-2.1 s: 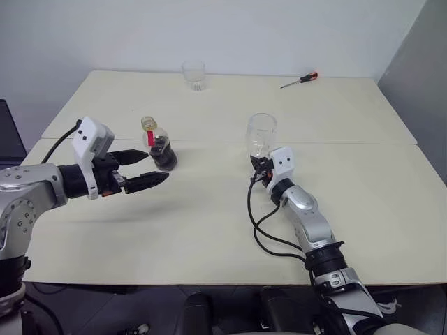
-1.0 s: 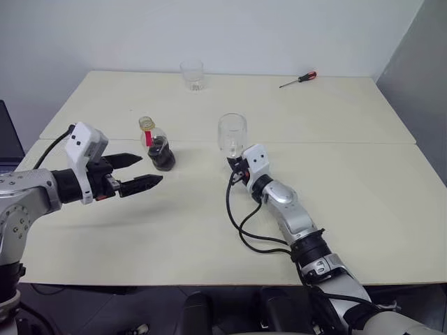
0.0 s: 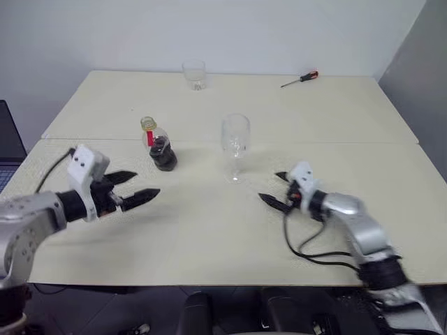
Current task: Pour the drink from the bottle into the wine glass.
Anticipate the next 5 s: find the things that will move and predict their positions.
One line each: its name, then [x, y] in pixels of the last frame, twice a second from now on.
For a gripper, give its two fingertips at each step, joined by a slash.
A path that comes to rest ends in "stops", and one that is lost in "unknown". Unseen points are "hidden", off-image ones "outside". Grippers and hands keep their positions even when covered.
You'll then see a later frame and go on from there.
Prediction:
plastic cola bottle: [159, 145] [161, 144] [164, 144] [164, 144] [164, 144] [164, 144] [167, 143] [170, 137] [189, 104] [201, 91] [207, 91]
left gripper: [138, 173]/[161, 190] [131, 160]/[158, 172] [124, 147]/[154, 154] [135, 145]/[166, 149] [142, 143]/[173, 146] [152, 142]/[181, 145] [159, 144]/[179, 147] [162, 139]/[180, 143] [181, 101]/[199, 110] [193, 84]/[207, 98] [200, 83]/[209, 100]
right gripper: [258, 193]/[274, 173] [262, 175]/[275, 146] [266, 156]/[276, 119] [260, 150]/[271, 114] [251, 149]/[263, 112] [247, 151]/[258, 114] [247, 150]/[259, 113] [248, 150]/[260, 113] [266, 142]/[282, 110] [278, 141]/[298, 111] [287, 149]/[310, 119]

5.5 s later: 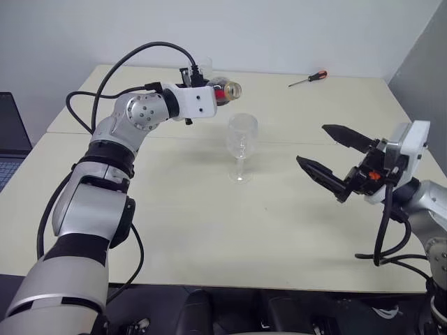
plastic cola bottle: [212, 92] [211, 90] [209, 89] [209, 84] [209, 85] [207, 87] [207, 85] [206, 86] [207, 85] [211, 79] [197, 93]
left gripper: [207, 82]/[212, 101] [207, 78]/[208, 98] [207, 75]/[205, 96] [207, 71]/[202, 91] [208, 71]/[202, 91] [207, 73]/[200, 94] [206, 71]/[199, 92] [206, 72]/[199, 92] [206, 71]/[200, 91] [208, 66]/[207, 87] [190, 85]/[200, 100]
right gripper: [296, 156]/[322, 126] [283, 173]/[308, 145] [281, 173]/[306, 145] [282, 171]/[307, 144] [281, 171]/[305, 144] [281, 170]/[305, 143] [280, 171]/[304, 143] [277, 172]/[302, 144] stops

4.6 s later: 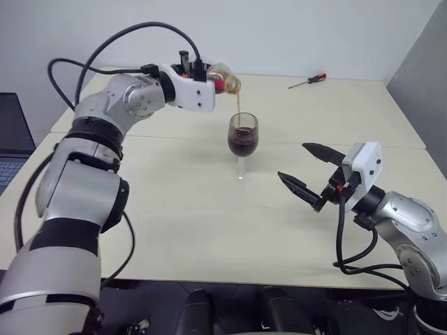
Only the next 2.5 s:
plastic cola bottle: [212, 77] [191, 99] [160, 130] [159, 137] stops
left gripper: [209, 66]/[208, 86] [184, 93]/[195, 105] [152, 131]/[172, 132] [145, 135]/[174, 137] [141, 122]/[163, 135] [140, 111]/[153, 138]
right gripper: [277, 172]/[302, 144] [276, 173]/[298, 144] [274, 174]/[293, 142] [272, 173]/[291, 142] [286, 171]/[300, 137] [304, 169]/[311, 132]

